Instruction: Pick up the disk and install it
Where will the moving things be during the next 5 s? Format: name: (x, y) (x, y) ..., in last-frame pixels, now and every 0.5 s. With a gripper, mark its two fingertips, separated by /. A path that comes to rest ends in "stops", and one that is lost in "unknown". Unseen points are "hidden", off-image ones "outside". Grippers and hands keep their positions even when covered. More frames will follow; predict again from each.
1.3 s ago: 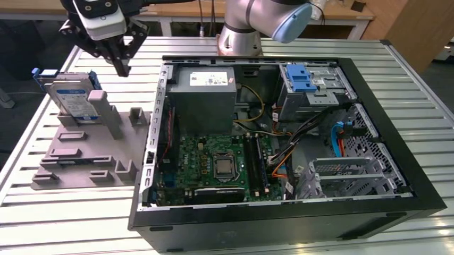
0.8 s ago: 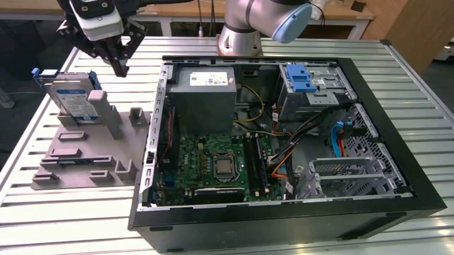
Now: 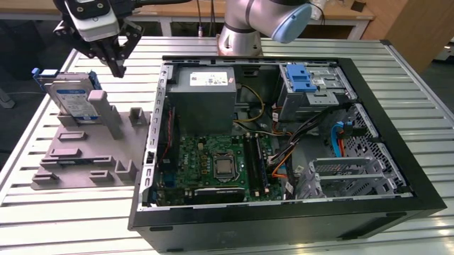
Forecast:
gripper: (121, 75)/(120, 75) (119, 75)/(119, 75) (117, 76)/(117, 76) (114, 76)/(114, 76) (112, 76)/(112, 76) (110, 77)/(110, 77) (108, 77)/(108, 77) (106, 77)/(105, 77) (104, 77)/(103, 77) (101, 78)/(101, 78) (99, 78)/(99, 78)

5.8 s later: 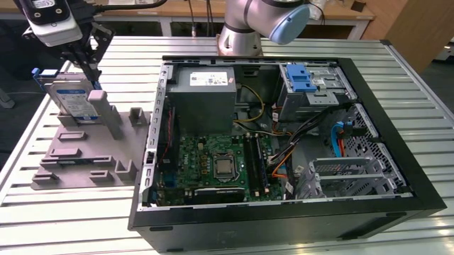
gripper: (96, 78)/(95, 78) (94, 79)/(94, 79) (93, 79)/(92, 79) (91, 79)/(91, 79) (90, 79)/(90, 79) (89, 79)/(89, 79) (87, 80)/(87, 80) (86, 80)/(86, 80) (84, 80)/(84, 80) (83, 80)/(82, 80) (79, 79)/(78, 79)

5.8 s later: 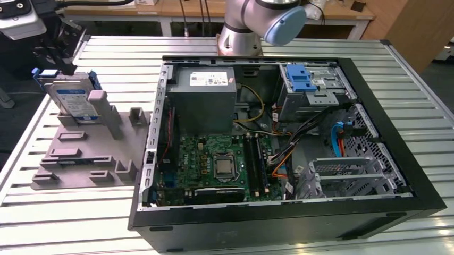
gripper: (71, 73)/(71, 73) (64, 70)/(64, 70) (55, 70)/(55, 70) (47, 68)/(47, 68) stops

